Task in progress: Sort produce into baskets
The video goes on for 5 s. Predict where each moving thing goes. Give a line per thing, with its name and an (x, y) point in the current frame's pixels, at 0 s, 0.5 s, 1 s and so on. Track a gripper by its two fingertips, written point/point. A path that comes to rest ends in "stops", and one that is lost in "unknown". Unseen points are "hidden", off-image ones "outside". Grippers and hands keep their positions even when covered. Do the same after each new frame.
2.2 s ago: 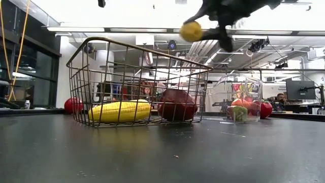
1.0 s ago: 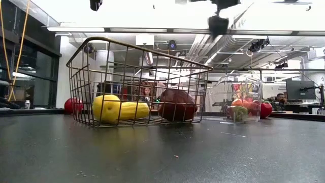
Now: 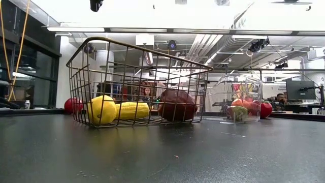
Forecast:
yellow lemon: (102, 110) (102, 110) (102, 110) (99, 109) (97, 109) stops
pale yellow potato: hidden hidden (289, 46) (192, 82) (134, 105) (135, 107) stops
right gripper: outside outside (299, 21)/(296, 46) (208, 13)/(214, 42) (206, 6)/(215, 36) (310, 0)/(315, 29) outside outside outside outside (264, 8)/(277, 25)

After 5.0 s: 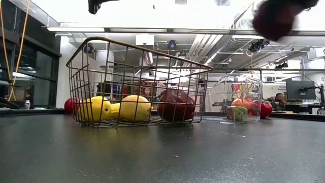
pale yellow potato: (135, 108) (135, 108) (135, 108) (139, 108) (145, 108) stops
dark red apple: (273, 21) (206, 31) (153, 59) (139, 94) (144, 99) stops
red tomato: (74, 106) (74, 106) (74, 106) (74, 106) (74, 106) (74, 106) (74, 106) (74, 106) (73, 106) (73, 106) (62, 106)
left gripper: outside outside outside outside (87, 49)/(104, 49) (82, 86)/(101, 86) (79, 94)/(101, 94) (79, 95)/(101, 95) (79, 97)/(101, 97) (77, 100)/(100, 99) (73, 103)/(92, 103)
right gripper: (264, 8)/(277, 25) (193, 24)/(211, 40) (149, 33)/(169, 50) (153, 23)/(169, 44) (164, 3)/(176, 27) (166, 0)/(178, 23) (169, 0)/(181, 23) (173, 0)/(185, 27) (175, 1)/(187, 29) (177, 3)/(191, 31) (179, 0)/(191, 28)

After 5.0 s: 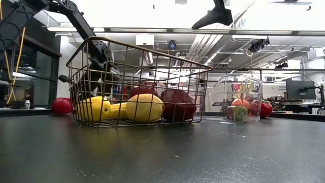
yellow lemon: (95, 109) (95, 109) (95, 109) (95, 109) (95, 109) (95, 109) (95, 109) (95, 109) (95, 109) (101, 109) (111, 110)
pale yellow potato: (145, 108) (145, 108) (145, 108) (145, 108) (145, 108) (145, 108) (145, 108) (145, 108) (145, 108) (148, 108) (154, 108)
red tomato: (62, 106) (46, 105) (44, 104) (60, 106) stops
large maroon fruit: (177, 105) (177, 105) (177, 105) (177, 105) (177, 105) (177, 105) (177, 105) (177, 105) (177, 105) (175, 105) (171, 105)
left gripper: (73, 103)/(92, 103) (55, 101)/(84, 100) (31, 97)/(46, 98) (54, 84)/(57, 88) (68, 73)/(65, 75) (68, 78)/(59, 77) (69, 80)/(59, 80) (71, 82)/(59, 82) (66, 91)/(55, 93) (65, 96)/(56, 99) (69, 96)/(62, 99)
right gripper: (179, 0)/(191, 28) (182, 0)/(194, 22) (183, 0)/(196, 19) (183, 0)/(194, 19) (183, 0)/(195, 20) stops

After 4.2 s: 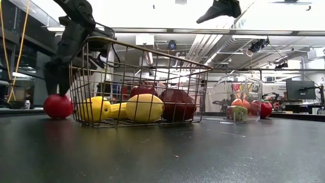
yellow lemon: (95, 109) (105, 109) (115, 110) (123, 110) stops
pale yellow potato: (145, 108) (151, 108) (156, 108) (161, 108) stops
red tomato: (58, 106) (59, 106) (59, 106) (60, 106) (60, 106) (74, 82) (88, 58) (102, 34) (147, 17) (156, 28) (179, 75)
wire basket: (139, 84) (143, 83) (146, 82) (149, 82) stops
large maroon fruit: (177, 105) (173, 105) (169, 104) (166, 104) stops
left gripper: (62, 97)/(52, 100) (67, 96)/(58, 99) (71, 96)/(65, 99) (71, 96)/(70, 99) (55, 99)/(72, 100) (67, 78)/(85, 76) (80, 58)/(98, 52) (92, 38)/(110, 27) (136, 29)/(153, 8) (143, 41)/(164, 13) (141, 42)/(159, 12)
right gripper: (184, 0)/(197, 22) (184, 0)/(197, 22) (184, 0)/(197, 22) (184, 0)/(197, 22) (184, 0)/(197, 22) (187, 0)/(199, 18) (190, 0)/(202, 14) (193, 0)/(204, 10) (200, 0)/(211, 8) (204, 0)/(215, 9) (205, 0)/(216, 9)

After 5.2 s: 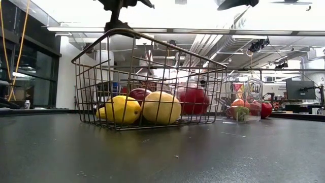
orange: (240, 107) (240, 107) (240, 107) (239, 107) (234, 104) (220, 79) (186, 28) (177, 31) (168, 23) (166, 13) (167, 10)
left gripper: (141, 38)/(154, 8) (128, 44)/(142, 23) (118, 49)/(133, 35) (120, 51)/(133, 36) (120, 50)/(130, 36) (119, 50)/(129, 36) (122, 46)/(132, 30) (124, 17)/(136, 9) (117, 2)/(133, 0) (116, 1)/(133, 0) (124, 5)/(140, 0)
right gripper: (206, 0)/(217, 10) (220, 42)/(236, 47) (230, 80)/(251, 81) (226, 101)/(249, 102) (225, 102)/(243, 103) (212, 76)/(227, 81) (180, 19)/(184, 45) (167, 22)/(179, 47) (157, 11)/(168, 40) (156, 1)/(162, 32) (157, 0)/(161, 28)

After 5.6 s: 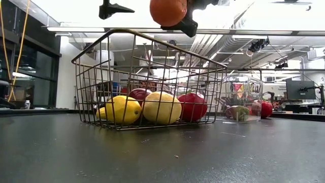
orange: (168, 10) (167, 11) (167, 12) (165, 60) (172, 84) stops
red tomato: (263, 109) (263, 109) (263, 109) (263, 109) (263, 109) (263, 109) (263, 109) (263, 109) (255, 103) (224, 73) (188, 37)
left gripper: (135, 12)/(150, 0) (135, 12)/(150, 0) (134, 12)/(150, 0) (134, 12)/(150, 0) (134, 12)/(150, 0) (135, 13)/(150, 0) (132, 19)/(145, 0) (130, 22)/(143, 0) (129, 22)/(142, 0) outside outside
right gripper: (157, 0)/(160, 27) (159, 0)/(161, 29) (160, 0)/(161, 31) (156, 3)/(160, 34) (173, 19)/(181, 39) (234, 72)/(254, 67) (240, 93)/(268, 93) (245, 107)/(276, 109) (243, 103)/(268, 104) (213, 68)/(232, 74) (177, 29)/(193, 43)

